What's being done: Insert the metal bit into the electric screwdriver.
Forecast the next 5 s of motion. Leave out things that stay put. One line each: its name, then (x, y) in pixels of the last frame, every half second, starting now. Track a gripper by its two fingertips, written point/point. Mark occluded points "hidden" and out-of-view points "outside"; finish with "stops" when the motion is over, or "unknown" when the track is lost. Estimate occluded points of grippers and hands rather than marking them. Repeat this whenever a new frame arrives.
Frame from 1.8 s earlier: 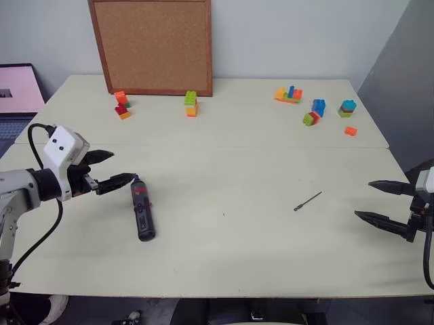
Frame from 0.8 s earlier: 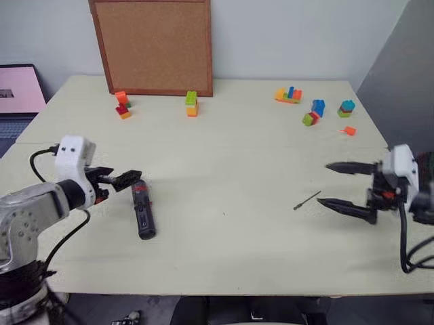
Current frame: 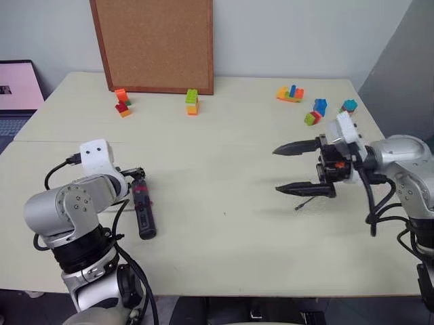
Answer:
black electric screwdriver: (142, 209) (142, 209) (142, 209) (144, 207) (148, 196) (193, 171) (219, 166) (219, 168) (224, 161) (230, 154) (232, 161)
left gripper: (114, 173)/(143, 170) (119, 178)/(149, 172) (124, 183)/(154, 175) (132, 186)/(152, 180) (144, 170)/(159, 170) (200, 143)/(214, 149) (229, 140)/(243, 150) (226, 143)/(239, 153) (229, 135)/(243, 147) (231, 128)/(246, 140) (233, 137)/(247, 150)
right gripper: (272, 153)/(275, 188) (270, 150)/(273, 187) (269, 147)/(272, 186) (267, 149)/(270, 188) (272, 149)/(274, 188) (284, 147)/(280, 187) (288, 151)/(279, 190) (288, 154)/(279, 194) (292, 156)/(283, 195) (296, 158)/(288, 197) (312, 166)/(299, 196)

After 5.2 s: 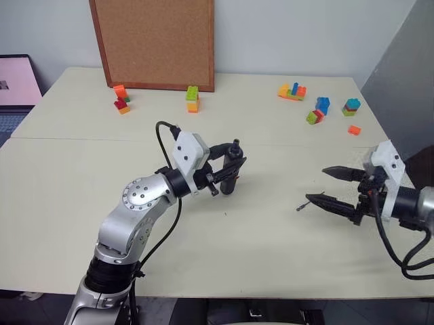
black electric screwdriver: (231, 168) (233, 170) (232, 169) (232, 168) (232, 168) (227, 168) (222, 167) (218, 166) (217, 163) (220, 163) (224, 163)
thin metal bit: (307, 201) (307, 201) (307, 201) (310, 202) (311, 194) (304, 157) (287, 119) (257, 96) (246, 87) (246, 91) (246, 95)
left gripper: (234, 145)/(247, 158) (235, 148)/(248, 160) (235, 147)/(248, 160) (236, 145)/(248, 159) (236, 145)/(248, 158) (230, 145)/(242, 157) (223, 143)/(236, 155) (219, 142)/(232, 152) (216, 140)/(230, 148) (220, 139)/(234, 149) (224, 139)/(239, 150)
right gripper: (321, 170)/(305, 196) (307, 189)/(300, 192) (312, 192)/(296, 193) (314, 196)/(306, 197) (313, 189)/(309, 190) (307, 150)/(304, 153) (288, 112)/(286, 115) (258, 87)/(256, 91) (247, 77)/(245, 81) (247, 81)/(246, 85) (247, 85)/(246, 89)

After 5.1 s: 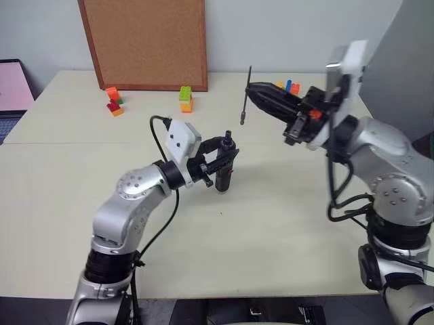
black electric screwdriver: (225, 163) (232, 188) (232, 198) (230, 199) (229, 199) (229, 199) stops
thin metal bit: (246, 95) (251, 117) (248, 137) (242, 150) (236, 157) (236, 158) (233, 162) (229, 168) (225, 169) (223, 160) (224, 148)
left gripper: (224, 139)/(239, 150) (236, 165)/(247, 181) (237, 177)/(246, 196) (234, 178)/(244, 196) (233, 177)/(243, 196) (233, 178)/(242, 197) (232, 180)/(240, 199) stops
right gripper: (248, 85)/(246, 90) (254, 106)/(253, 111) (251, 126)/(249, 132) (244, 138)/(243, 144) (238, 145)/(237, 151) (238, 147)/(236, 152) (233, 152)/(232, 157) (227, 159)/(227, 165) (221, 161)/(221, 167) (220, 151)/(220, 157) (222, 138)/(222, 144)

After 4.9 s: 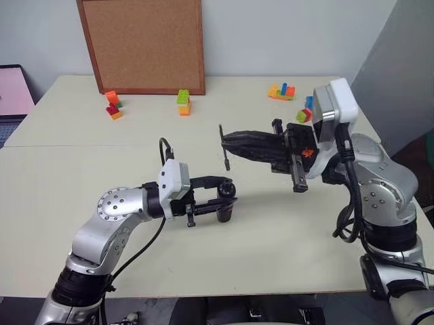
thin metal bit: (224, 148) (223, 151) (224, 156) (223, 160) (222, 157) (221, 157) (224, 162) (224, 159) (227, 156) (229, 156) (228, 160)
right gripper: (222, 137)/(222, 144) (222, 141)/(221, 147) (222, 145)/(222, 151) (221, 151)/(221, 157) (221, 146)/(220, 151) (221, 146)/(219, 152) (224, 152)/(223, 158) (225, 148)/(224, 154) (229, 144)/(227, 150) (231, 145)/(229, 151) (229, 150)/(228, 156)

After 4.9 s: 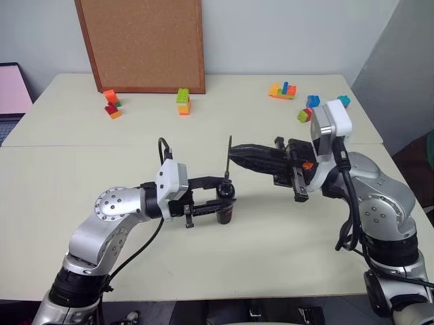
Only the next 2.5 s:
black electric screwdriver: (225, 201) (226, 201) (227, 201) (231, 199) (240, 189) (248, 179)
thin metal bit: (228, 159) (228, 163) (231, 163) (243, 160) (265, 177) (288, 193)
left gripper: (228, 180)/(236, 200) (229, 180)/(237, 200) (231, 179)/(239, 199) (237, 177)/(245, 197) (249, 177)/(251, 193) (261, 176)/(257, 190)
right gripper: (229, 149)/(228, 155) (228, 154)/(227, 160) (235, 148)/(233, 165) (252, 133)/(246, 163) (284, 151)/(276, 185) (315, 169)/(307, 207)

